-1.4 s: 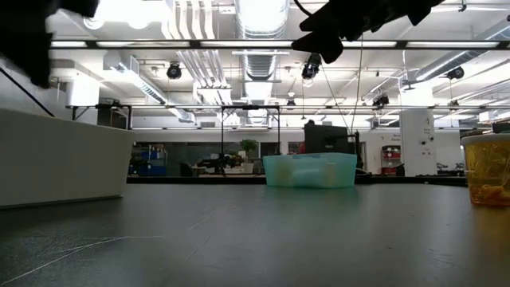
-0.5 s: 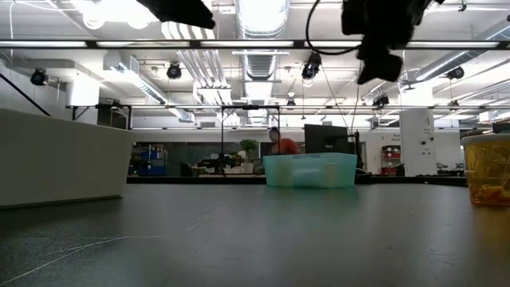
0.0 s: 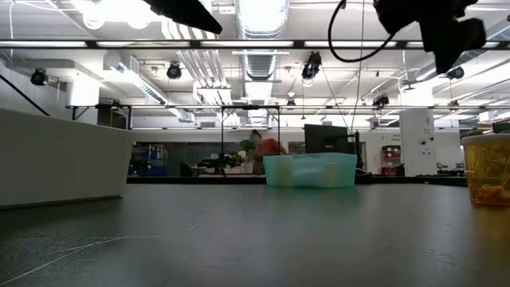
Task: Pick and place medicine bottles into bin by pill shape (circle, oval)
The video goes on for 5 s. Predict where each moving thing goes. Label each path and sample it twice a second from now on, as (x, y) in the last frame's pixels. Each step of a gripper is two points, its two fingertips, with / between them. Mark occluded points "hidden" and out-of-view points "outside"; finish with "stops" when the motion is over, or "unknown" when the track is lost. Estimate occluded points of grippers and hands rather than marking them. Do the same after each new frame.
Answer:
amber medicine bottle: (491, 170) (491, 170) (491, 170) (491, 170) (488, 159) (367, 96) (346, 122) (329, 143) (329, 144) (327, 159) (322, 175)
left gripper: (220, 33)/(222, 29) (219, 34)/(222, 29) (218, 35)/(221, 30) (217, 36)/(220, 30) (217, 36)/(220, 30) (217, 36)/(220, 30) (217, 36)/(220, 30) (217, 36)/(220, 30) (217, 36)/(220, 30) (217, 36)/(220, 30) (207, 29)/(210, 24)
right gripper: (441, 73)/(481, 45) (456, 104)/(487, 83) (472, 134)/(494, 120) (488, 165)/(500, 158) (486, 152)/(494, 148) (361, 87)/(379, 87) (342, 119)/(355, 117) (326, 145)/(335, 141) (327, 145)/(336, 141) (326, 145)/(337, 142) (307, 108)/(322, 110)

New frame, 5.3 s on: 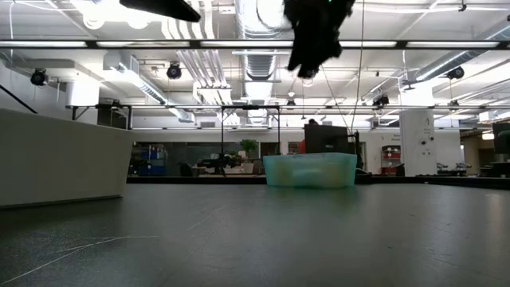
left gripper: (198, 22)/(201, 17) (169, 23)/(171, 19) (144, 26)/(145, 21) (136, 33)/(134, 24) (128, 39)/(122, 27) (129, 42)/(123, 30) (131, 45)/(124, 33) stops
right gripper: (288, 69)/(307, 77) (327, 57)/(338, 58) (360, 47)/(367, 41) (378, 44)/(386, 34) (395, 41)/(406, 28) (395, 43)/(406, 28) stops

